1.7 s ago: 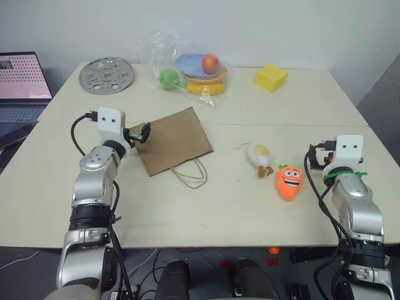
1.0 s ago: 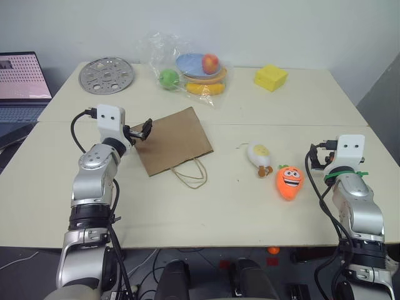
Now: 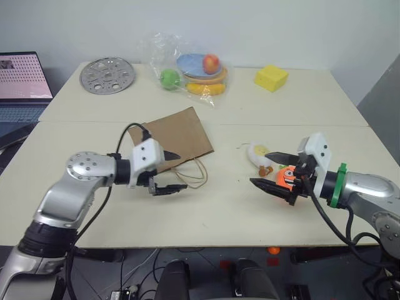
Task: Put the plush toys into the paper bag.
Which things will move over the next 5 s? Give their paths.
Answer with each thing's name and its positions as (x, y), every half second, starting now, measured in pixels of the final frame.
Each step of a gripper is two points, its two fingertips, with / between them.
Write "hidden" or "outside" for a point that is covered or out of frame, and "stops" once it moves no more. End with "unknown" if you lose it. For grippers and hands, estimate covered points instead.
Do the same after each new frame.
brown paper bag: (171, 141) (171, 141) (173, 137) (175, 134) (175, 140) (173, 142) (171, 133) (171, 128) (172, 130) (173, 132) (172, 134)
left gripper: (181, 157)/(188, 186) (188, 156)/(192, 173) (192, 143)/(194, 149) (195, 121)/(195, 124) (198, 116)/(198, 119) (188, 93)/(188, 95) (172, 49)/(173, 51) (172, 48)/(173, 51) (179, 92)/(180, 94) (184, 93)/(185, 95) (187, 95)/(188, 98)
right gripper: (249, 179)/(264, 156) (249, 173)/(267, 152) (243, 166)/(263, 147) (223, 156)/(235, 144) (198, 151)/(200, 148) (190, 160)/(193, 157) (191, 163)/(194, 160) (189, 157)/(193, 153) (182, 146)/(188, 139) (233, 147)/(256, 130) (279, 185)/(305, 177)

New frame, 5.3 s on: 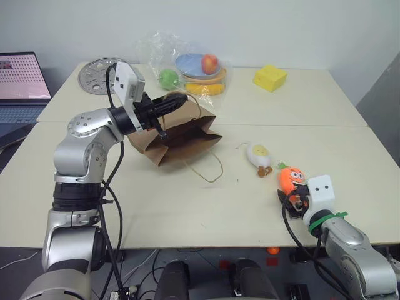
orange carrot plush toy: (292, 183) (303, 171) (233, 142) (195, 134) (179, 139) (177, 142) stops
white egg plush toy: (260, 158) (260, 158) hidden hidden (260, 158) (260, 158) (260, 158) (260, 158) (253, 154) (212, 145) (199, 132)
left gripper: (187, 96)/(188, 98) (186, 96)/(186, 98) (192, 93)/(193, 96) (194, 93)/(194, 96) (195, 94)/(196, 96) (195, 95)/(195, 97) (195, 95)/(196, 98) (196, 96)/(197, 98) (196, 96)/(197, 98) (196, 96)/(197, 99) (199, 97)/(200, 99)
right gripper: (278, 191)/(299, 183) (302, 179)/(311, 174) (235, 153)/(241, 146) (198, 143)/(204, 134) (178, 143)/(187, 132) (197, 147)/(215, 134) (238, 159)/(260, 147) (251, 164)/(270, 158) (252, 159)/(259, 153) (213, 149)/(219, 142) (199, 134)/(206, 127)

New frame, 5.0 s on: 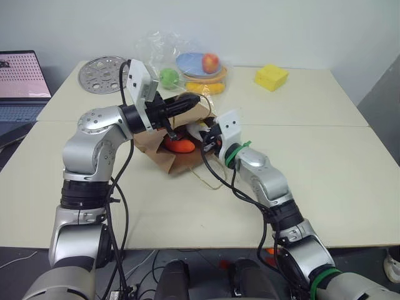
brown paper bag: (178, 137) (179, 139) (179, 138) (179, 138) (179, 138) (181, 130) (197, 135) (199, 151) (200, 150) (202, 151) (204, 151)
orange carrot plush toy: (179, 144) (177, 145) (179, 145) (178, 144) (178, 144) (190, 133) hidden hidden hidden hidden (204, 151)
white egg plush toy: (199, 132) (194, 137) (199, 139) (199, 139) (199, 139) (202, 117) hidden hidden (213, 133) (215, 134) (216, 136)
left gripper: (199, 97)/(200, 99) (202, 97)/(202, 100) (201, 98)/(201, 101) (201, 98)/(201, 101) (201, 98)/(201, 101) (210, 63)/(211, 66) (221, 56)/(223, 59) (199, 92)/(203, 99) (165, 105)/(183, 126) (159, 138)/(178, 157) (172, 147)/(188, 166)
right gripper: (199, 134)/(206, 127) (191, 143)/(202, 127) (193, 151)/(212, 139) (194, 192)/(211, 176) (204, 182)/(207, 179) (212, 137)/(214, 134) (214, 107)/(216, 105) (207, 135)/(213, 118) (208, 148)/(224, 116) (237, 131)/(251, 100) (234, 166)/(245, 134)

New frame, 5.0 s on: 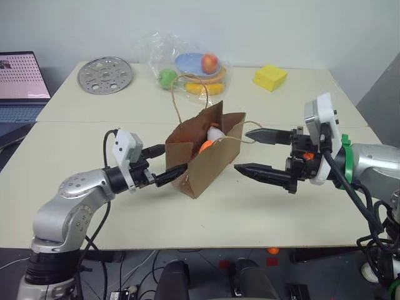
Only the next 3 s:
brown paper bag: (204, 151) (208, 151) (207, 151) (208, 148) (227, 132) (249, 167) (246, 168)
white egg plush toy: (216, 136) (217, 136) (215, 134) (213, 132) hidden hidden (265, 161)
left gripper: (172, 147)/(188, 166) (170, 154)/(188, 175) (184, 154)/(204, 167) (193, 159)/(196, 162) (207, 140)/(209, 142) (224, 161)/(225, 163) (188, 138)/(192, 158)
right gripper: (234, 166)/(245, 134) (233, 171)/(244, 139) (231, 167)/(243, 135) (232, 157)/(244, 122) (240, 159)/(253, 122) (256, 160)/(270, 124) (276, 162)/(293, 131)

